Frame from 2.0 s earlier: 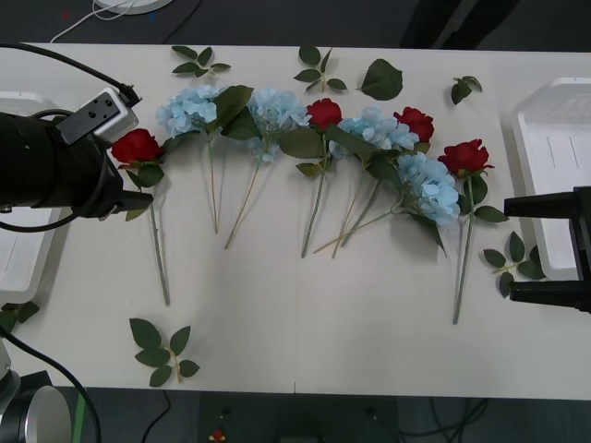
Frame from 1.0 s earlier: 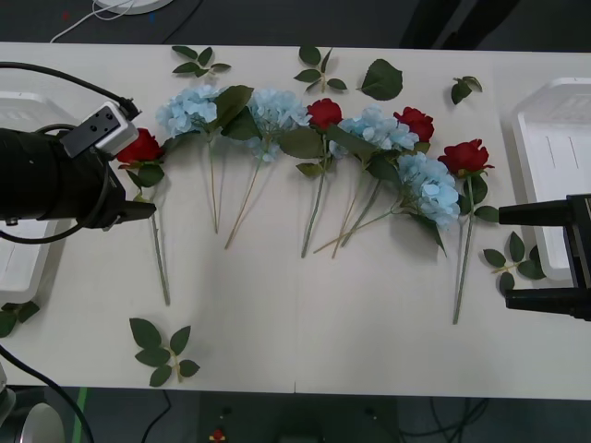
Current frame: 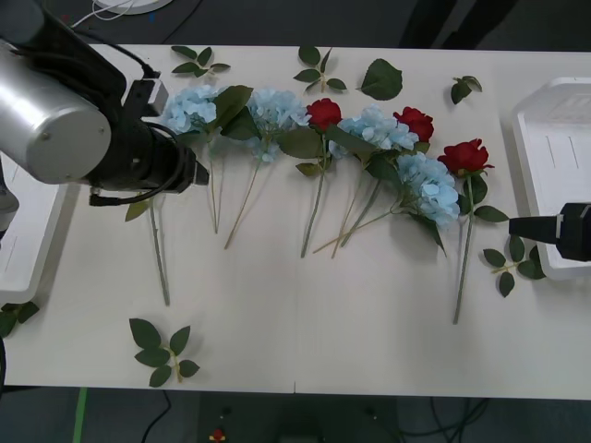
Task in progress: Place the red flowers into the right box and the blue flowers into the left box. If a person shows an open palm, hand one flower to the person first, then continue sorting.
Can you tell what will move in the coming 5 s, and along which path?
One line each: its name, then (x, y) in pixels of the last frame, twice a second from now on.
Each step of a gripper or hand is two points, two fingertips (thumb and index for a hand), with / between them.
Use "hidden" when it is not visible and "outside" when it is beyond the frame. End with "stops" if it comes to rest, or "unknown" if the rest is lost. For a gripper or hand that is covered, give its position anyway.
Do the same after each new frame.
red rose: (146, 197) (146, 197) (146, 197) (146, 197) (146, 197) (146, 197) (151, 195) (106, 141) (35, 66) (172, 26) (317, 17)
red rose: (469, 209) (469, 209) (469, 209) (469, 209) (475, 210) (478, 210) (475, 201) (556, 152) hidden hidden hidden
robot's left gripper: (202, 178)/(145, 177) (142, 185)/(86, 189) (153, 196)/(104, 202) (169, 195)/(123, 202) (182, 194)/(137, 204) (188, 202)/(151, 214) (166, 207)/(166, 207) (129, 170)/(129, 170) (25, 60)/(25, 61) outside outside
robot's right gripper: (514, 225)/(555, 222) (491, 202)/(538, 212) (470, 182)/(518, 190) (458, 190)/(501, 193) (477, 191)/(479, 191) (478, 191)/(478, 191) (470, 183)/(470, 183) (555, 123)/(555, 123) outside outside outside

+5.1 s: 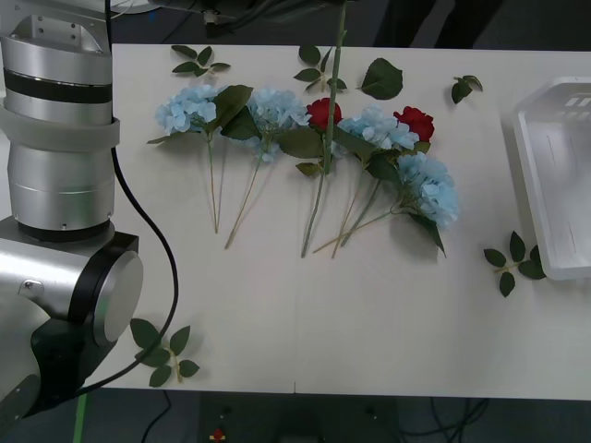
red rose: (341, 18) (390, 37) (404, 58) (404, 58) (404, 58) (404, 58) (404, 58) (404, 58) (404, 58) (404, 57) (464, 17)
human hand: outside outside (332, 37)/(342, 78) (346, 37)/(356, 81) (358, 37)/(369, 81) (358, 37)/(369, 80) (358, 37)/(369, 79) (356, 37)/(368, 78) (356, 37)/(368, 78) (356, 37)/(368, 78) (362, 37)/(371, 78)
robot's left gripper: outside (416, 9)/(416, 8) (427, 44)/(427, 44) (428, 43)/(427, 43) (428, 43)/(427, 43) (428, 43)/(428, 43) (428, 43)/(428, 43) (428, 43)/(428, 43) (433, 44)/(424, 42) (458, 50)/(406, 37) (458, 50)/(406, 37)
robot's right gripper: outside (569, 104)/outside (542, 83)/outside outside (538, 139)/(535, 100) (442, 157)/(439, 123) (373, 155)/(373, 124) (363, 143)/(364, 135) (364, 139)/(364, 139) (365, 133)/(365, 133) (420, 89)/(420, 88)

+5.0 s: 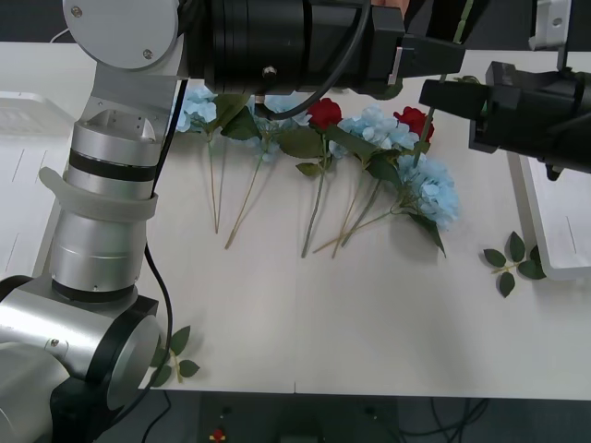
red rose: (464, 17) (506, 7) (499, 5) hidden hidden hidden hidden hidden hidden hidden hidden
human hand: (362, 37)/(371, 78) (392, 45)/(401, 92) (435, 55)/(454, 106) (426, 43)/(443, 89) outside outside outside outside outside outside outside
robot's left gripper: (458, 50)/(406, 37) (458, 50)/(406, 37) (458, 50)/(406, 37) (458, 50)/(406, 37) (458, 50)/(406, 37) (457, 50)/(406, 37) (425, 53)/(379, 41) (300, 48)/(243, 75) (238, 113)/(182, 133) (214, 138)/(170, 160) (226, 160)/(181, 174)
robot's right gripper: (420, 89)/(420, 88) (483, 40)/(484, 40) (471, 30)/(471, 30) (452, 3)/(453, 3) (436, 10)/outside (420, 23)/outside (465, 91)/(502, 73) (485, 156)/(510, 164) (491, 187)/(521, 225) (458, 174)/(487, 224) (398, 192)/(426, 239)

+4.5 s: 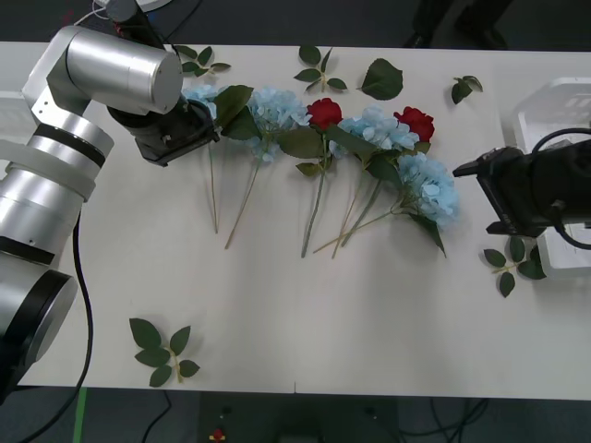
blue hydrangea: (204, 135) (204, 135) (204, 135) (204, 135) (204, 135) (200, 131) (128, 77) (34, 42) hidden hidden hidden
blue hydrangea: (408, 198) (408, 198) (409, 199) (413, 199) (415, 202) (415, 198) (447, 175) (472, 144) (446, 116) (422, 83) (412, 44)
robot's left gripper: (214, 138)/(170, 160) (226, 160)/(181, 174) (242, 165)/(197, 175) (240, 173)/(199, 180) (221, 181)/(210, 182) (216, 181)/(215, 181) (172, 130)/(172, 130) (37, 52)/(37, 52) outside outside outside
robot's right gripper: (458, 174)/(487, 224) (398, 192)/(426, 239) (386, 186)/(409, 229) (394, 197)/(413, 231) (402, 215)/(402, 215) (400, 213)/(400, 214) (428, 188)/(428, 188) (469, 164)/(469, 164) (427, 134)/(428, 134) (384, 127)/(384, 126) (338, 92)/(338, 91)

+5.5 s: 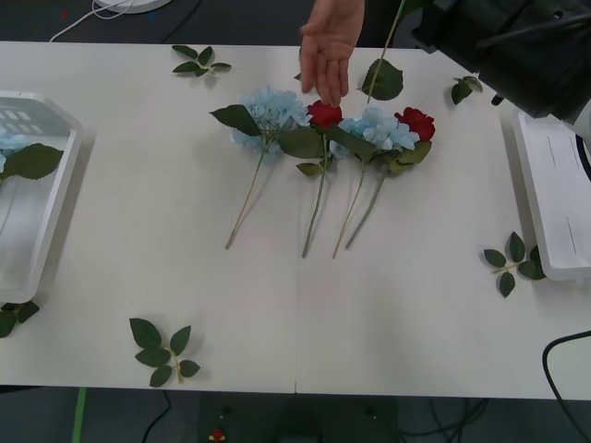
blue hydrangea: (402, 5) (430, 2) (428, 2) hidden hidden hidden hidden hidden hidden hidden hidden
human hand: (302, 30)/(306, 91) (434, 6)/(449, 37) (434, 6)/(448, 35) outside outside outside outside outside outside outside outside
robot's left gripper: outside outside outside outside outside outside (126, 119)/(68, 116) (244, 160)/(194, 152) (279, 161)/(232, 150) (277, 171)/(234, 161) (287, 189)/(246, 176)
robot's right gripper: outside outside outside outside (420, 58)/(460, 41) (457, 129)/(500, 148) (425, 165)/(469, 190) (390, 161)/(434, 182) (384, 160)/(426, 178) (385, 162)/(409, 171) (395, 167)/(396, 167)

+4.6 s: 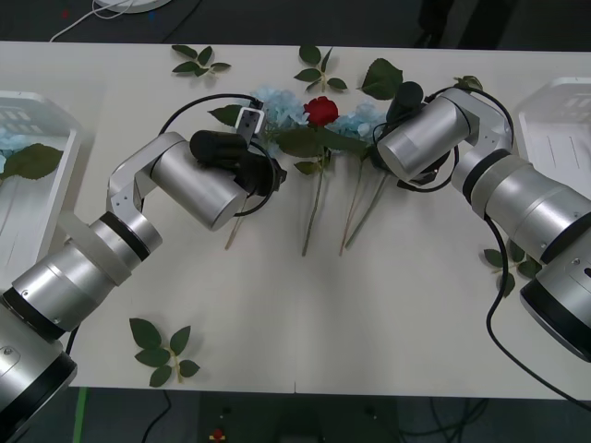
red rose: (395, 164) (398, 167) (407, 164) (433, 150) (429, 171) (425, 192) (424, 196) (422, 196) (420, 195) (439, 178) (469, 152)
blue hydrangea: (267, 146) (267, 146) (269, 146) (257, 139) (161, 101) (65, 63) (17, 89) (2, 132) (2, 160) stops
robot's left gripper: (282, 173)/(239, 162) (287, 189)/(247, 176) (270, 181)/(266, 180) (268, 180)/(268, 180) (201, 128)/(201, 128) (80, 90)/(79, 90) outside outside outside outside outside
robot's right gripper: (389, 163)/(405, 169) (395, 167)/(396, 167) (403, 153)/(403, 153) (442, 139)/(442, 139) (432, 141)/(466, 149) (418, 163)/(467, 168) (408, 181)/(454, 182) (402, 184)/(429, 185) (414, 184)/(415, 184) (428, 177)/(429, 177) (494, 123)/(495, 123)

